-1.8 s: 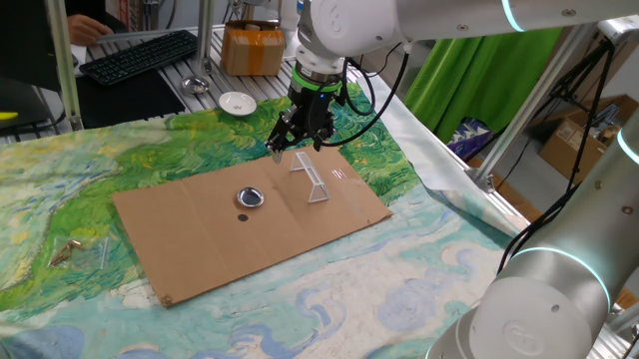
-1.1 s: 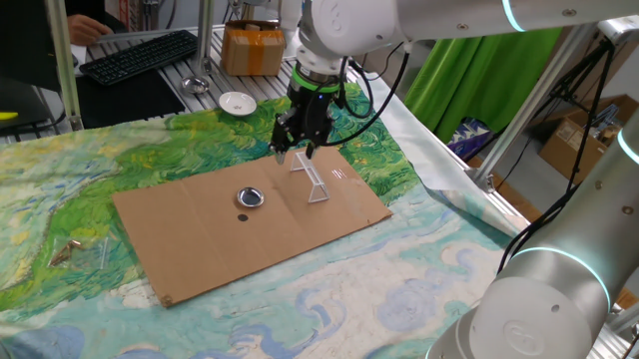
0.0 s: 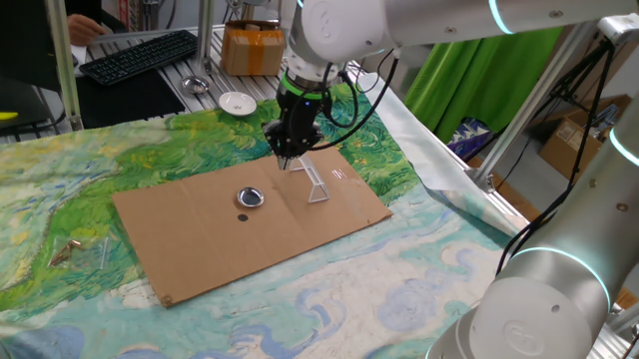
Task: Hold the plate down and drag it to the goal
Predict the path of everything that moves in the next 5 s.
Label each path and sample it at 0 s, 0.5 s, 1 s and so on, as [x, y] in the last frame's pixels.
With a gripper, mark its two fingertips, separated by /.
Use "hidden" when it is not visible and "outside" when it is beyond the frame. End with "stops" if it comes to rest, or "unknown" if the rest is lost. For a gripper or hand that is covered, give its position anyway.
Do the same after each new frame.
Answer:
gripper: [281, 166]/[281, 166] [277, 170]/[277, 170] [270, 178]/[270, 178] [259, 182]/[259, 182] [254, 185]/[254, 185] [254, 188]/[254, 188] [254, 188]/[254, 188] [254, 188]/[254, 188] [255, 188]/[255, 188] [254, 188]/[254, 188] [250, 192]/[250, 192]

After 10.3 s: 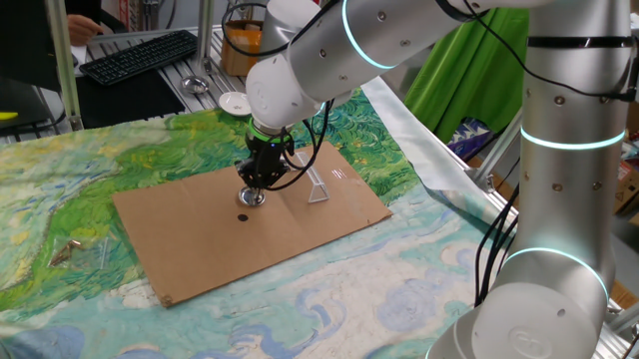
small shiny metal plate: [252, 196] [253, 195] [255, 194] [257, 194] [261, 193] [265, 191] [271, 190] stops
gripper: [256, 194]/[256, 194] [258, 193]/[258, 193] [261, 192]/[261, 192] [264, 191]/[264, 191] [267, 190]/[267, 190] [271, 189]/[271, 189] [276, 188]/[276, 188] [280, 187]/[280, 187] stops

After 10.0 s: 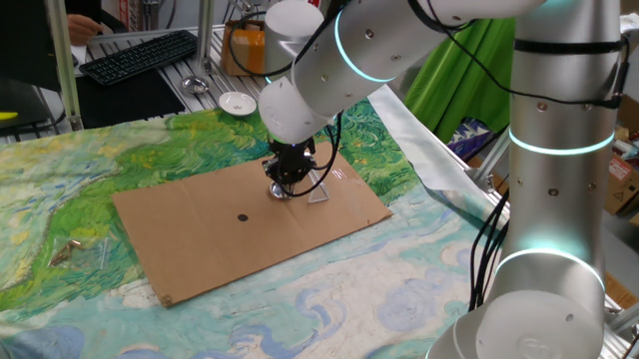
gripper: [289, 187]/[289, 187] [290, 187]/[290, 187] [291, 186]/[291, 186] [292, 185]/[292, 185] [294, 181]/[294, 181] [297, 180]/[297, 180] stops

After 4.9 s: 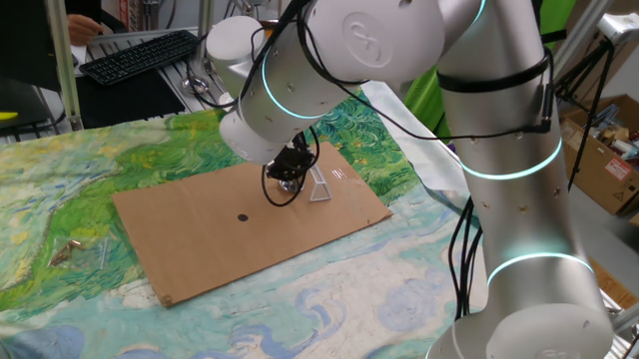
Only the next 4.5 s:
gripper: [299, 177]/[299, 177] [299, 177]/[299, 177] [299, 177]/[299, 177] [299, 178]/[299, 178] [297, 177]/[297, 177] [295, 175]/[295, 175] [290, 173]/[290, 173] [288, 172]/[288, 172] [283, 173]/[283, 173] [281, 175]/[281, 175]

